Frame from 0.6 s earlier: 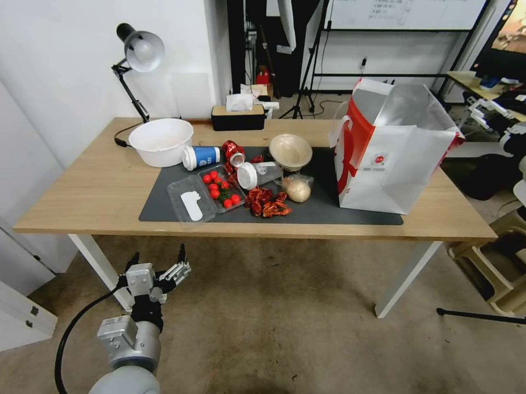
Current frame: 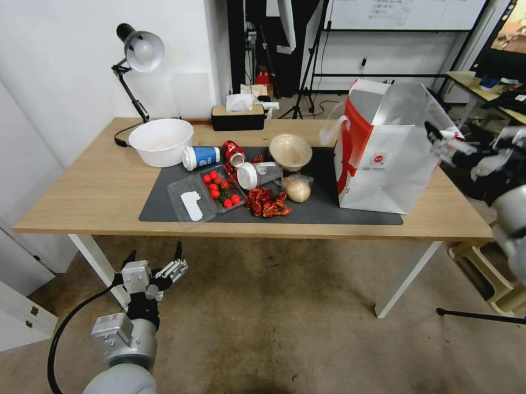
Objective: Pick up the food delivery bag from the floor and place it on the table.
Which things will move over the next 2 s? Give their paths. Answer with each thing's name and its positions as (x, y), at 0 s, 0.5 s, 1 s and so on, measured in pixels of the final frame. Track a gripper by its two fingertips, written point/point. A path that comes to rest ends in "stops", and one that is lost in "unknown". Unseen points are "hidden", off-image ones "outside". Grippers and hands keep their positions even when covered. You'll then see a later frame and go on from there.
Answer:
robot's right gripper: (494, 113)/(460, 96) (472, 149)/(427, 151) (452, 218)/(410, 218) (443, 232)/(403, 230) (429, 244)/(391, 241)

